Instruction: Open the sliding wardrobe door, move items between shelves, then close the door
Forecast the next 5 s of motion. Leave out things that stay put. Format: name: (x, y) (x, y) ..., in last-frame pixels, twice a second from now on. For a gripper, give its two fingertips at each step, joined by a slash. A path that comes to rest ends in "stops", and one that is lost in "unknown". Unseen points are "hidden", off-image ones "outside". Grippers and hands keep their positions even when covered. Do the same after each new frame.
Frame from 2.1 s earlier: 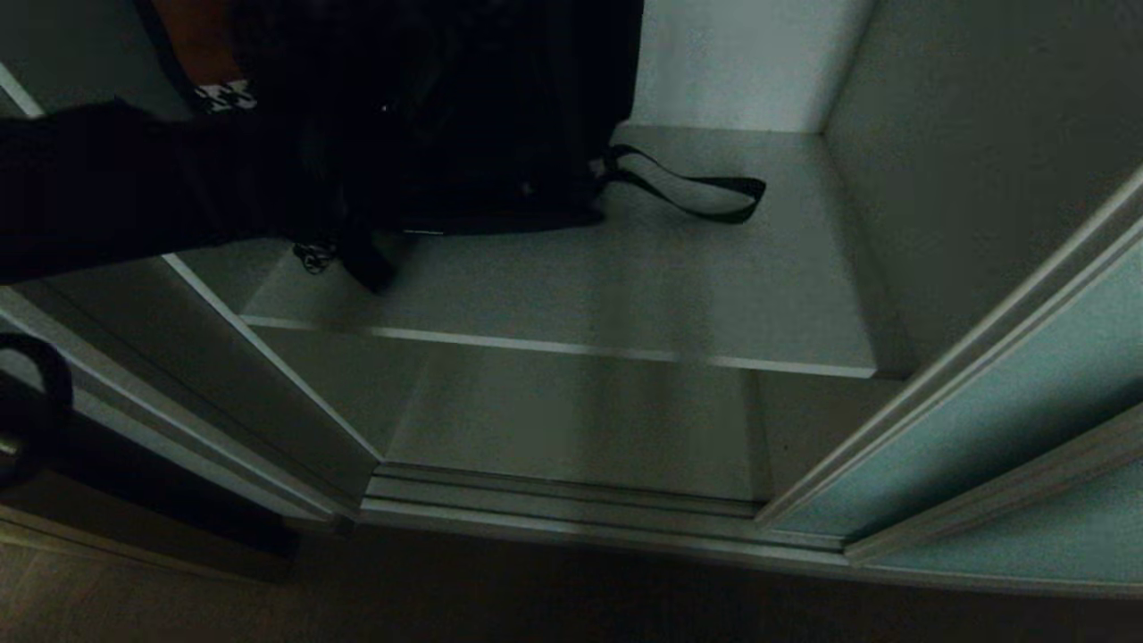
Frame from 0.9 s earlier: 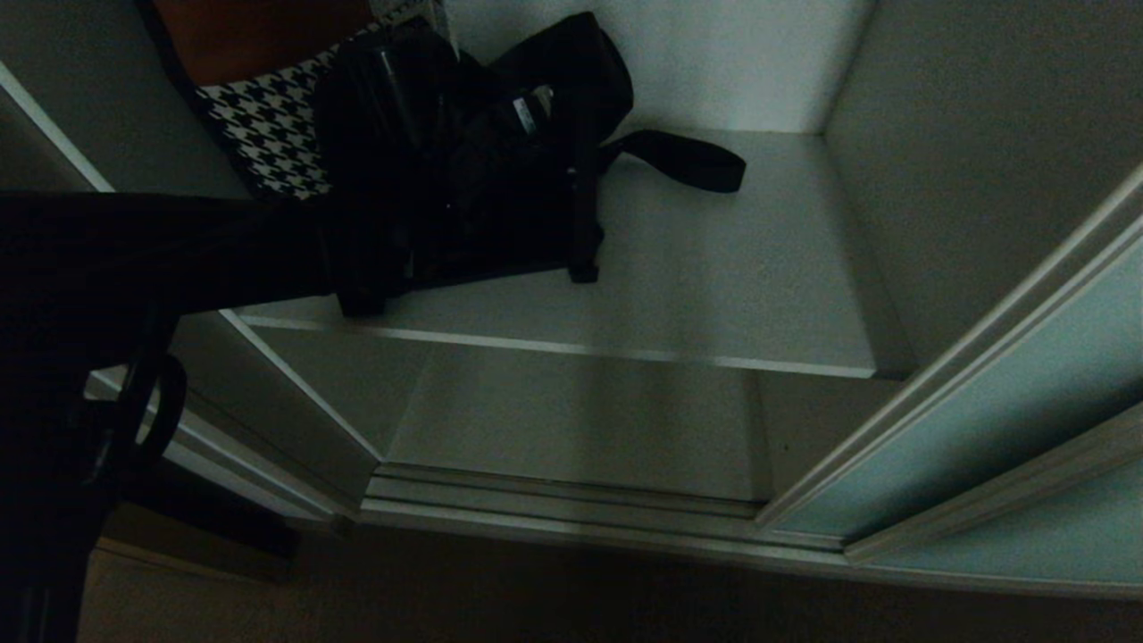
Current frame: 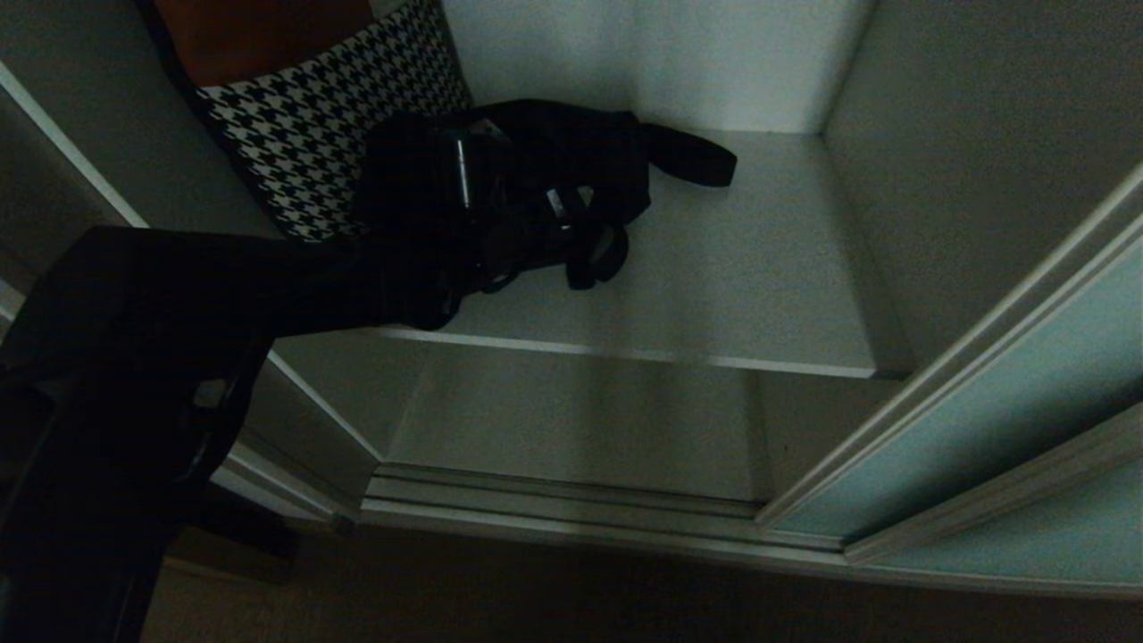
black fabric bag: (511, 204) (522, 207) (530, 211) (530, 194) (535, 215) stops
left gripper: (588, 186)/(598, 202) (614, 177)/(625, 196) (643, 184)/(654, 209) (697, 129)/(707, 157) (758, 222)/(755, 247) (768, 130)/(765, 159) (681, 106)/(679, 133) (573, 107)/(570, 128) (457, 112)/(454, 130) (346, 148)/(344, 167) (206, 194)/(204, 213)

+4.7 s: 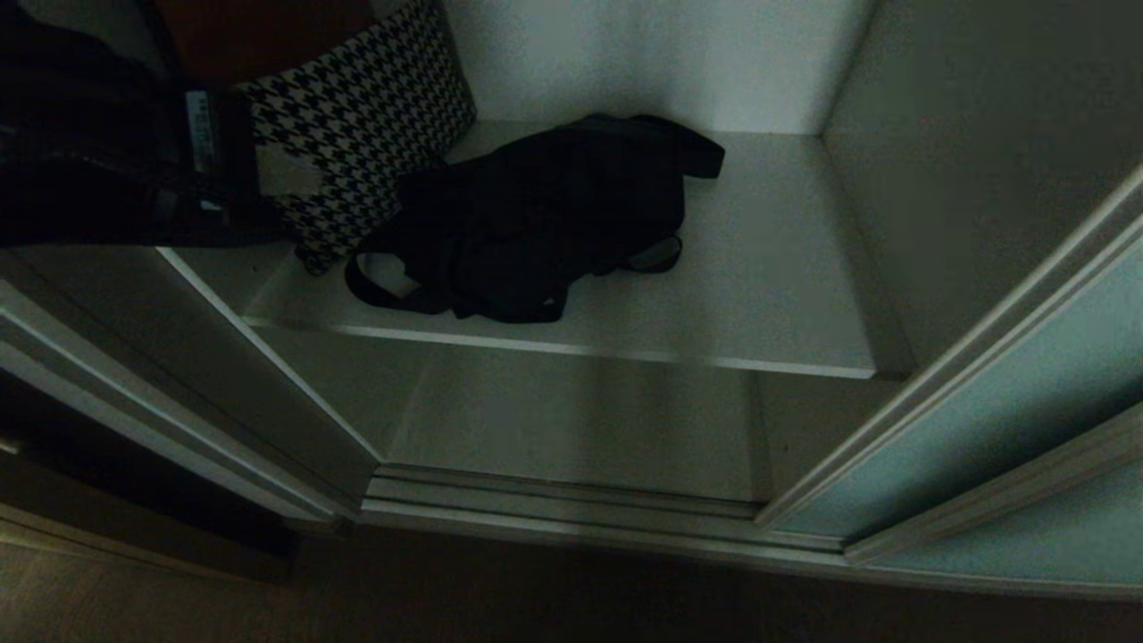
black fabric bag: (536, 218) (536, 218) (536, 218) (536, 218) (536, 218) (536, 218) (536, 218) (537, 212) (539, 184) stops
light blue sliding wardrobe door: (1050, 525) (1050, 525) (1050, 525) (1050, 525) (1050, 525) (1050, 525) (1050, 525) (1049, 513) (1042, 454) stops
left gripper: (320, 166)/(318, 184) (107, 218)/(106, 237) outside outside outside outside outside outside outside outside outside

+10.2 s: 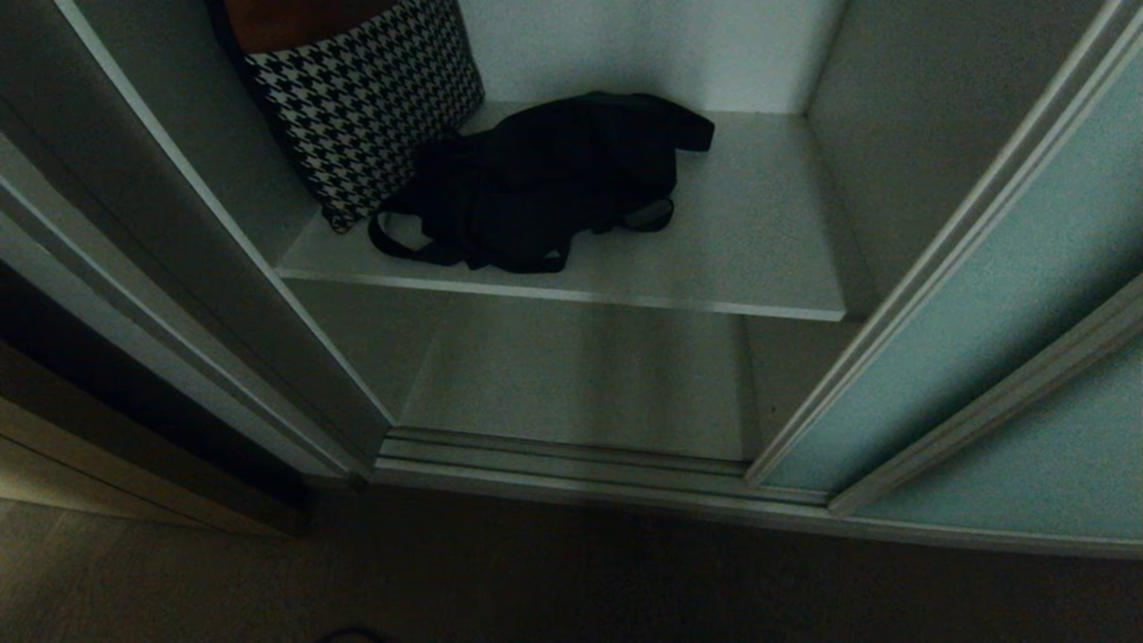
light blue sliding wardrobe door: (1041, 446) (1041, 446) (1041, 446) (1041, 446) (1041, 446) (1040, 443) (1033, 430) (1028, 420) (1024, 410) stops

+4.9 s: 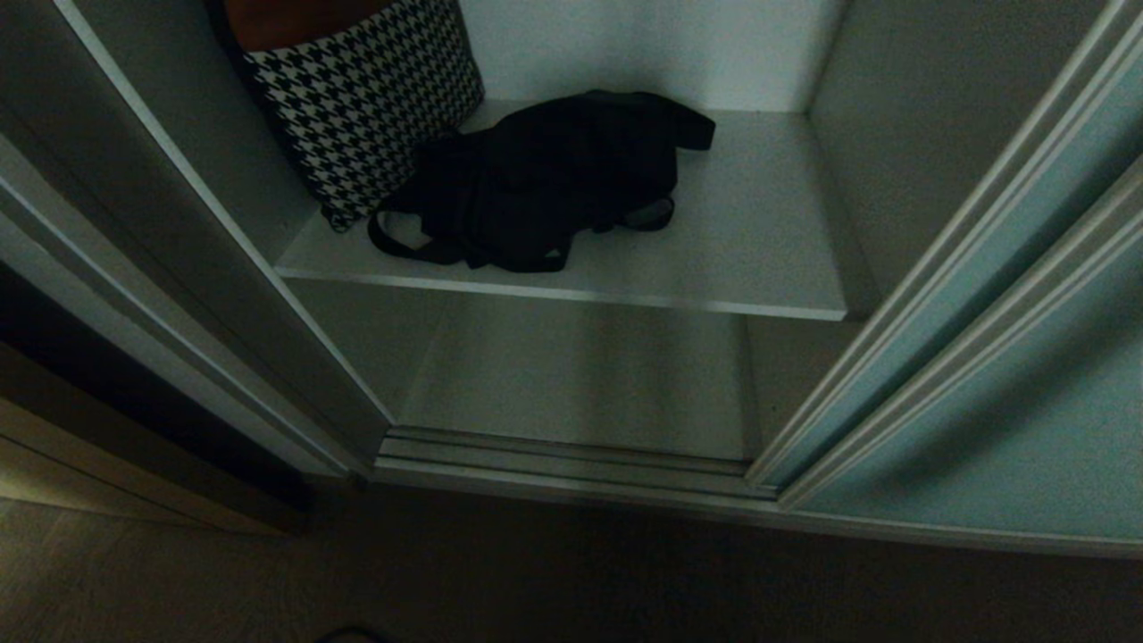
light blue sliding wardrobe door: (1022, 405) (1022, 405) (1022, 405) (1022, 405) (1022, 405) (1022, 405) (1020, 403) (1016, 390) (999, 361) (975, 326) (950, 290)

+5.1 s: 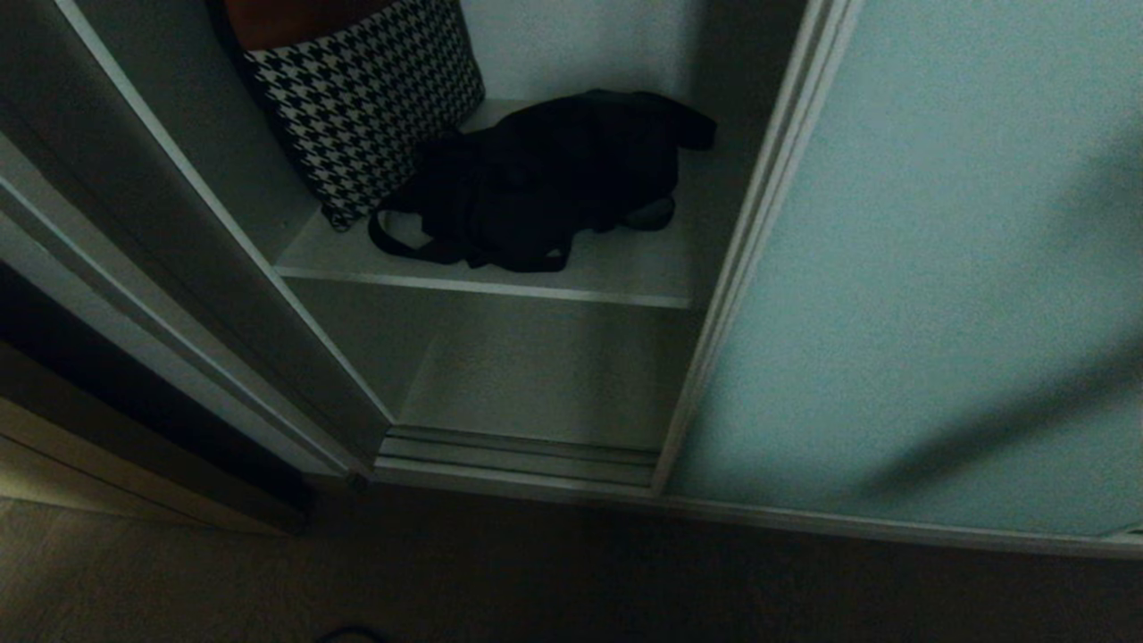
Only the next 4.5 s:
black fabric bag: (539, 180) (539, 180) (539, 180) (539, 180) (539, 180) (539, 180) (540, 180) (541, 178) (542, 154) (543, 145)
light blue sliding wardrobe door: (947, 286) (932, 279) (918, 273) (907, 268) (908, 268) (909, 268) (909, 267) (908, 265) (898, 248) (895, 241)

